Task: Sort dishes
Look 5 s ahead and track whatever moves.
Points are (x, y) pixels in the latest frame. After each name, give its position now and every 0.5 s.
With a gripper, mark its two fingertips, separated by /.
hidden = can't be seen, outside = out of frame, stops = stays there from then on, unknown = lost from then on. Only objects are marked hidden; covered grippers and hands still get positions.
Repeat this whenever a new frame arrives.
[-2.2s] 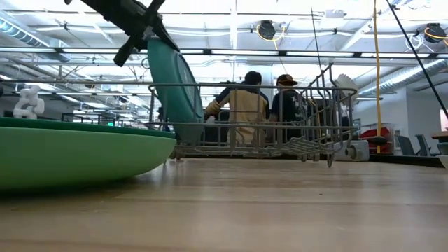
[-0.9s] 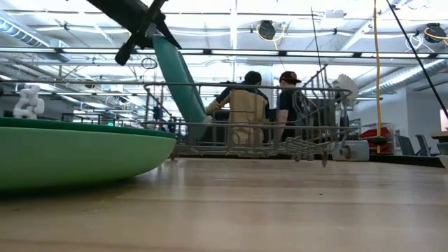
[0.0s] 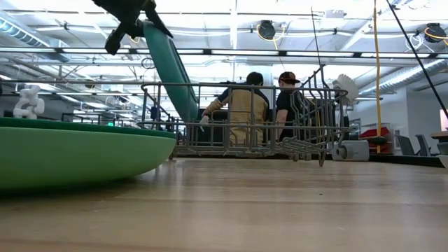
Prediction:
teal plate: (172, 71) (174, 76) (176, 80) (176, 85) (176, 94) (174, 95) (169, 97) stops
robot's left gripper: (171, 40)/(173, 36) (172, 47)/(175, 43) (177, 45)/(180, 41) (178, 52)/(181, 48) (173, 62)/(181, 54) (160, 52)/(170, 42) (142, 39)/(151, 30) (129, 29)/(136, 21) (125, 14)/outside (39, 71)/(8, 45) outside

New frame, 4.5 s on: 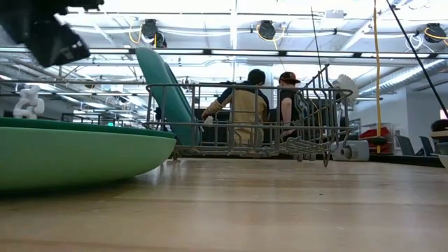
dark green plate: (70, 137) (70, 137) (70, 137) (69, 131) (62, 117) (72, 76) (103, 29) (142, 11) (182, 18) (208, 46) (211, 61)
light green plate: (70, 156) (70, 156) (70, 156) (68, 156) (63, 155) stops
robot's left gripper: (39, 71)/(8, 45) outside outside outside outside outside outside outside outside outside (209, 9)/(209, 8)

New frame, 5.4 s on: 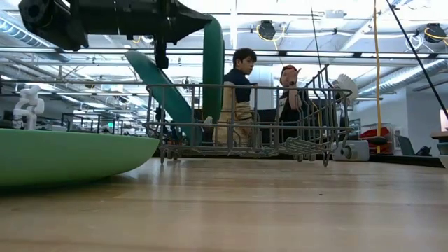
robot's left gripper: (211, 19)/(211, 19) (211, 24)/(212, 20) (212, 20)/(213, 16) (213, 15)/(213, 10) (212, 12)/(213, 7) (212, 10)/(213, 0) (212, 13)/outside (208, 4)/outside (206, 12)/outside outside (201, 12)/outside

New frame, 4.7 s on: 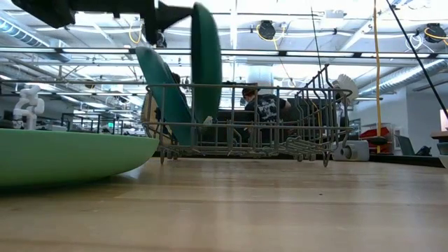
dark green plate: (206, 66) (206, 81) (206, 81) (206, 81) (206, 81) (203, 82) (201, 82) (201, 81) (201, 80) (201, 80) (204, 67)
gray wire dish rack: (249, 121) (249, 121) (249, 121) (249, 121) (247, 121) (244, 122) (241, 122) stops
robot's left gripper: (198, 11)/outside (204, 4)/outside (205, 12)/outside (198, 9)/outside (195, 24)/(200, 3) (199, 34)/(205, 14) (201, 24)/(204, 14) (202, 23)/(205, 9) (202, 26)/(205, 12) (202, 23)/(203, 21) (203, 19)/(203, 18)

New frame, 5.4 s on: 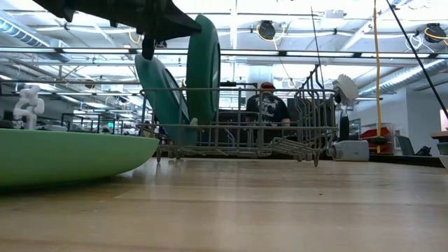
dark green plate: (203, 71) (204, 74) (204, 74) (204, 72) (203, 75) (201, 79) (200, 81) (199, 82) (199, 81) (199, 82) (198, 85)
robot's left gripper: (202, 29)/(202, 28) (202, 34)/(203, 32) (204, 31)/(204, 30) (203, 23)/(203, 22) (199, 27)/(199, 25) (198, 28)/(199, 21) (198, 29)/(200, 16) (198, 19)/(200, 3) (198, 14)/outside (198, 23)/(200, 8) (198, 29)/(200, 11)

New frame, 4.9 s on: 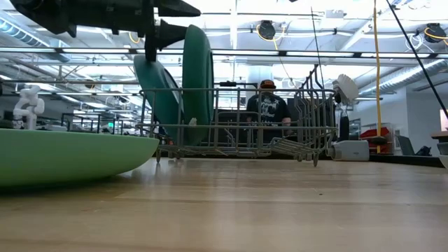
teal plate: (162, 100) (162, 100) (162, 100) (162, 100) (162, 100) (162, 100) (151, 101) stops
dark green plate: (198, 85) (198, 86) (198, 86) (198, 86) (198, 86) (191, 86) (180, 87) stops
gray wire dish rack: (237, 122) (237, 122) (237, 122) (237, 122) (237, 122) (236, 122) (225, 122) stops
robot's left gripper: (198, 29)/(200, 10) (198, 30)/(200, 14) (195, 39)/(199, 30) (188, 31)/(190, 23) (172, 7)/outside outside outside (158, 14)/outside (158, 12)/outside (158, 11)/outside (156, 21)/(148, 4)
robot's right gripper: outside outside outside/(237, 0) (232, 0)/(238, 4) (214, 19)/(220, 23) (195, 52)/(202, 56) (184, 53)/(191, 57) (181, 47)/(188, 50) (175, 36)/(182, 39) (179, 45)/(186, 48) (179, 25)/(186, 28)

